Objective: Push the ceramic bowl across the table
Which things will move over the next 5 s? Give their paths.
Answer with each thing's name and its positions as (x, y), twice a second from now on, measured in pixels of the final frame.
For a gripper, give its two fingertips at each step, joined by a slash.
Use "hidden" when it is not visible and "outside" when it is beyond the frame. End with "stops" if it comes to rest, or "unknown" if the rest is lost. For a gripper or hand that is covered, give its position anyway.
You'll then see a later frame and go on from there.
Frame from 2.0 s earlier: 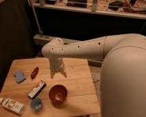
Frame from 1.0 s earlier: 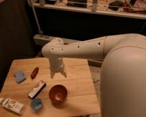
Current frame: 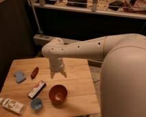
robot's right gripper: (52, 76)/(66, 75) (52, 76)/(66, 75) (52, 76)/(66, 75) (52, 76)/(66, 75) (52, 76)/(66, 75) (47, 85)/(62, 82) (39, 98)/(55, 93) (30, 111)/(47, 104) (27, 113)/(44, 105) (30, 109)/(45, 101) (32, 107)/(46, 100)

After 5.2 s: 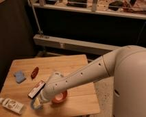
red-brown ceramic bowl: (58, 94) (61, 92) (64, 91) (67, 90) (70, 90) (70, 90) (71, 89) (77, 88) (88, 86) stops
robot's right gripper: (33, 106)/(47, 99) (38, 102)/(52, 95) (43, 98)/(56, 91) (51, 95)/(64, 90) (47, 97)/(60, 91) (50, 95)/(52, 94) (51, 95)/(52, 95) (64, 90)/(65, 89) (84, 87)/(85, 87) (73, 85)/(74, 85) (64, 87)/(65, 87)

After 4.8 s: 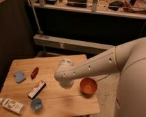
robot's right gripper: (66, 86)/(67, 86) (64, 88)/(65, 88) (72, 87)/(73, 87) (96, 89)/(97, 90) (94, 89)/(95, 89) (85, 89)/(86, 89) (72, 85)/(73, 85) (67, 87)/(68, 86) (72, 88)/(73, 87) (89, 96)/(90, 96) (102, 105)/(103, 106)

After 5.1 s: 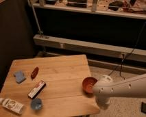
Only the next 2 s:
robot's right gripper: (101, 104)/(102, 104) (84, 94)/(85, 94) (76, 86)/(77, 86) (84, 74)/(84, 74) (92, 75)/(93, 75)

